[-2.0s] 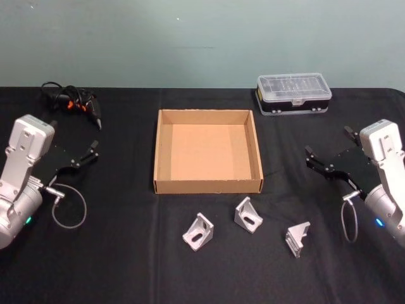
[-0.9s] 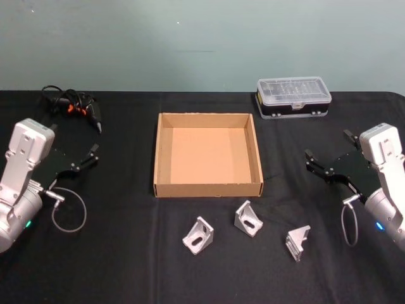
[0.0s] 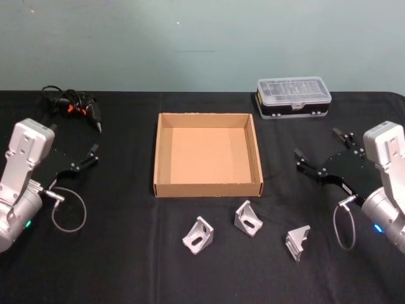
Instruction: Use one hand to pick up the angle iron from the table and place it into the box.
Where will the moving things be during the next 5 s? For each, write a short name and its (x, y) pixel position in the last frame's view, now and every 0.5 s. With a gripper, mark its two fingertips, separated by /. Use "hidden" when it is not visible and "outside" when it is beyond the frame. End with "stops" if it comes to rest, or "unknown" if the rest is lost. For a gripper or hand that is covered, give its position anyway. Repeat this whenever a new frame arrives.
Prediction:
robot's right gripper: (297, 151)/(333, 130) (304, 179)/(339, 154) (306, 231)/(336, 198) (292, 247)/(320, 216) (288, 243)/(317, 216) (287, 242)/(316, 215) (287, 241)/(316, 215) (287, 242)/(317, 216) (280, 244)/(310, 218) (280, 244)/(310, 219) (285, 239)/(304, 223)

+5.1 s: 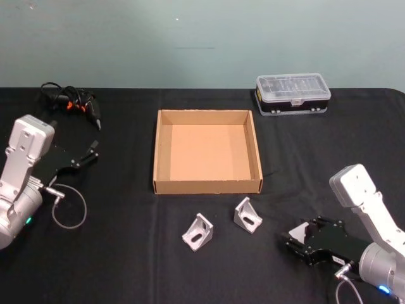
silver angle bracket: (298, 238) (298, 238) (282, 199) (254, 151) (235, 133) (224, 131) (225, 135) (228, 143) (230, 148) stops
robot's right gripper: (286, 238)/(303, 223) (286, 237)/(303, 223) (269, 194)/(287, 180) (236, 136)/(254, 125) (221, 124)/(237, 115) (211, 129)/(226, 120) (212, 135)/(228, 125) (213, 136)/(228, 126) (208, 139)/(233, 124) (209, 135)/(238, 118) (220, 152)/(250, 131)

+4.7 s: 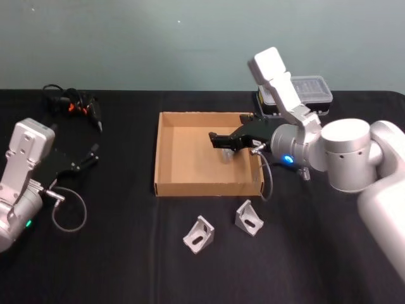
silver angle bracket: (248, 217) (248, 217) (248, 217) (248, 217) (248, 217) (248, 217) (248, 216) (249, 215) (242, 195) (232, 177) (216, 161)
robot's right gripper: (213, 136)/(242, 118) (230, 170)/(260, 149) (237, 222)/(266, 195) (235, 222)/(264, 197) (231, 219)/(261, 197) (229, 218)/(258, 196) (230, 217)/(256, 197) (236, 212)/(250, 202) (232, 208)/(246, 197) (218, 173)/(231, 161) (202, 152)/(214, 142)

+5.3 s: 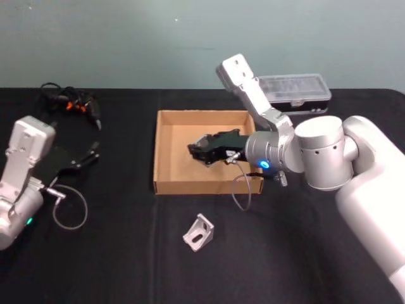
robot's right gripper: (192, 149)/(204, 140) (193, 152)/(206, 145) (192, 153)/(208, 143) (186, 156)/(213, 140) (184, 147)/(212, 130) (188, 175)/(216, 154) (203, 219)/(230, 193) (195, 230)/(221, 204) (186, 228)/(213, 202) (186, 229)/(212, 204) (191, 223)/(206, 209)

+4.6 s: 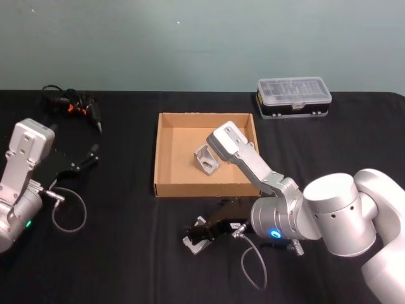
silver angle bracket: (199, 233) (200, 231) (200, 228) (201, 214) (208, 173) (222, 158) (227, 159) (227, 163) (227, 167) stops
robot's right gripper: (187, 228)/(211, 205) (193, 222)/(205, 210) (198, 217)/(202, 214) (196, 203)/(200, 200) (208, 151)/(212, 149) (224, 143)/(228, 141) (227, 143)/(230, 141) (224, 145)/(230, 141) (216, 149)/(235, 137) (212, 151)/(241, 133) (215, 143)/(247, 124)

